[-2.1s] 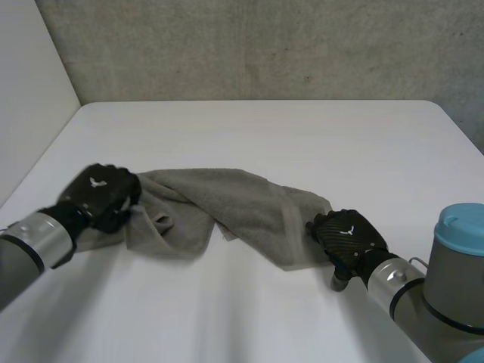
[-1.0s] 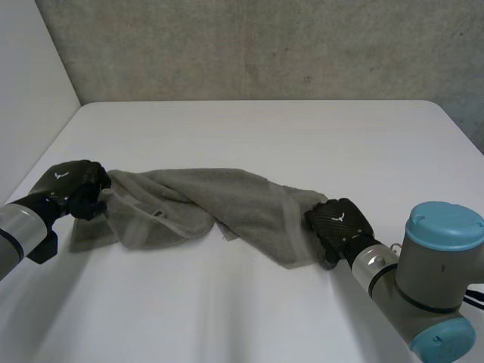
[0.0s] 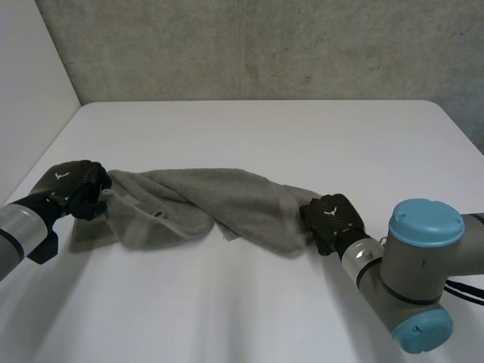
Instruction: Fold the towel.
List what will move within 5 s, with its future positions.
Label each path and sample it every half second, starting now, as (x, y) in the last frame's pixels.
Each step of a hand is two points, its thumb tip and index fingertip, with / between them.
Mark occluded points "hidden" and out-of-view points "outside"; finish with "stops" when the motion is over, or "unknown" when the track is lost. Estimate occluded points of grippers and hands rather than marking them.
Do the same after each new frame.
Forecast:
grey towel: (205, 209) (222, 187) (252, 170) (256, 159) (252, 150) (248, 141) (247, 150) (237, 78) (228, 159) (247, 174) (244, 179)
left hand: (105, 206)/(109, 187) (89, 164)/(93, 152) (80, 118)/(86, 108) (69, 94)/(74, 84) (56, 77)/(60, 64) (43, 60)/(47, 45) (85, 54)/(89, 41) (83, 18)/(85, 9) (94, 150)/(99, 140) (72, 144)/(76, 135) (79, 138)/(81, 127)
right hand: (319, 248)/(304, 218) (354, 136)/(341, 114) (379, 88)/(366, 73) (389, 68)/(376, 56) (394, 52)/(384, 40) (400, 35)/(392, 25) (365, 36)/(355, 22) (361, 26)/(352, 13) (356, 154)/(339, 135) (428, 150)/(417, 143) (402, 151)/(393, 144)

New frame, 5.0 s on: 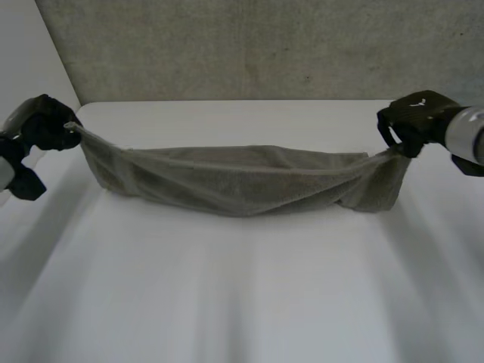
grey towel: (244, 179) (243, 179) (242, 179) (242, 180) (242, 180) (242, 180) (253, 181) (299, 188) (259, 189) (250, 191) (250, 191)
left hand: (79, 138)/(81, 127) (93, 143)/(94, 131) (106, 144)/(104, 131) (111, 144)/(107, 124) (114, 183)/(119, 161) (110, 196)/(120, 176) (114, 198)/(119, 173) (119, 197)/(126, 153) (129, 191)/(135, 142) (165, 192)/(175, 141) (177, 203)/(189, 153)
right hand: (402, 151)/(393, 144) (381, 152)/(373, 142) (364, 152)/(357, 132) (367, 158)/(357, 112) (372, 195)/(353, 159) (374, 208)/(361, 189) (396, 192)/(387, 178) (452, 160)/(442, 146) (231, 164)/(213, 139) (298, 174)/(278, 135) (327, 228)/(314, 188)

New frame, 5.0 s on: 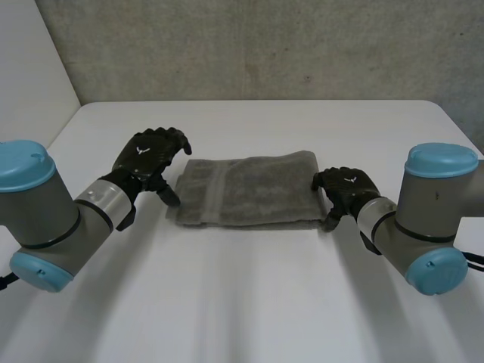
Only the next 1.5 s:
grey towel: (250, 191) (251, 199) (252, 207) (253, 216)
right hand: (327, 228)/(314, 188) (292, 234)/(276, 196) (257, 239)/(239, 204) (222, 245)/(201, 213)

